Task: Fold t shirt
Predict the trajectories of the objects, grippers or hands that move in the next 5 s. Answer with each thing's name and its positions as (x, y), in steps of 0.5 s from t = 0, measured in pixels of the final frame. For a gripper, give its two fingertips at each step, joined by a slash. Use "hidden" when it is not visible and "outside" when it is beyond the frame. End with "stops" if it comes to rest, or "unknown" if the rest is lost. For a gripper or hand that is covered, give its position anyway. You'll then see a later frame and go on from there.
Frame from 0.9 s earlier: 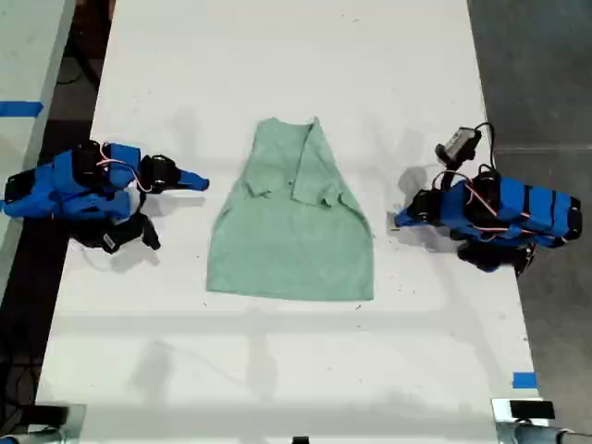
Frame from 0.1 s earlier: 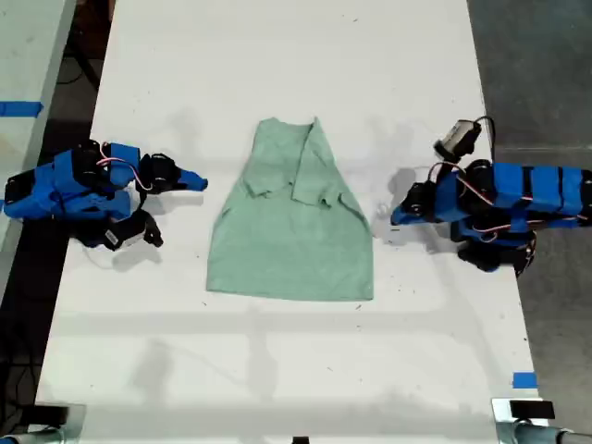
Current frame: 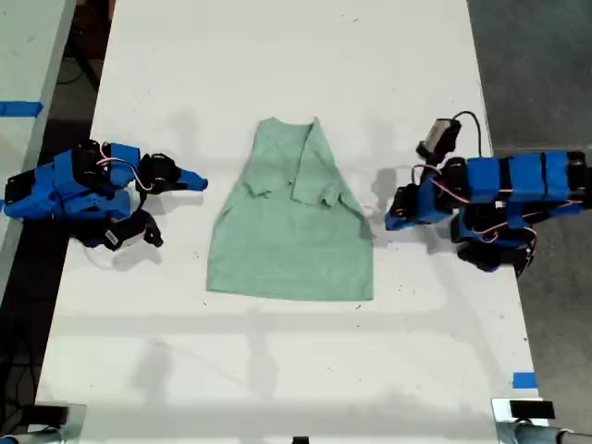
light green t-shirt: (291, 223) (291, 223) (318, 234) (304, 230) stops
robot's right gripper: (389, 220)/(390, 221) (373, 245)/(391, 249) (387, 244)/(389, 244) (334, 237)/(337, 238) (320, 233)/(339, 233) (380, 216)/(381, 216) (389, 226)/(390, 227) stops

